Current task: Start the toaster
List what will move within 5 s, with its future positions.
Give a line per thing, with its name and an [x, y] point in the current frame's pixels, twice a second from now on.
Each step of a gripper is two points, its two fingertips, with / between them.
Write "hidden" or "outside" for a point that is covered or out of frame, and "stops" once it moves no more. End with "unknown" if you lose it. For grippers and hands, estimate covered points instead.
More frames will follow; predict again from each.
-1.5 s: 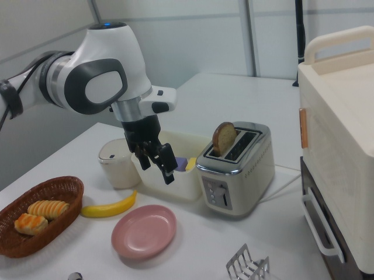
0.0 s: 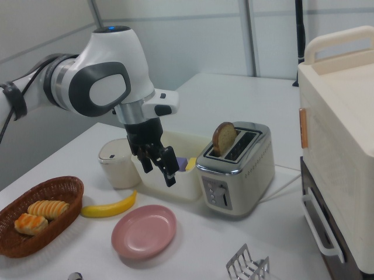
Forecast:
slice of bread: [224, 140] [224, 140] [224, 140] [224, 140] [224, 140] [224, 140] [225, 144] [226, 149] [226, 148] [224, 141] [224, 141]
toaster lever: [219, 191] [219, 191] [219, 191] [219, 191] [219, 191] [219, 191] [220, 197] [221, 204] [220, 202] [219, 191] [219, 191]
gripper: [172, 184]/[151, 172] [180, 180]/[159, 168] [200, 163]/[178, 153] [205, 150]/[188, 142] [200, 168]/[200, 168] [213, 187]/[213, 187] [220, 197]/[219, 197] [221, 206]/[221, 206] [223, 198]/[223, 198] [209, 180]/[209, 179] [189, 188]/[168, 181]

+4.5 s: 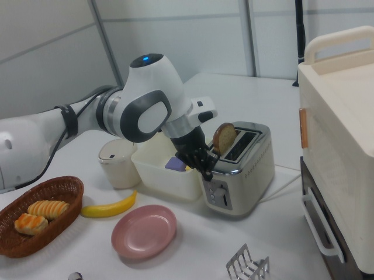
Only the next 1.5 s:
gripper: [210, 179]/[210, 179] [190, 188]/[170, 181] [184, 188]/[160, 177] [175, 182]/[151, 170]

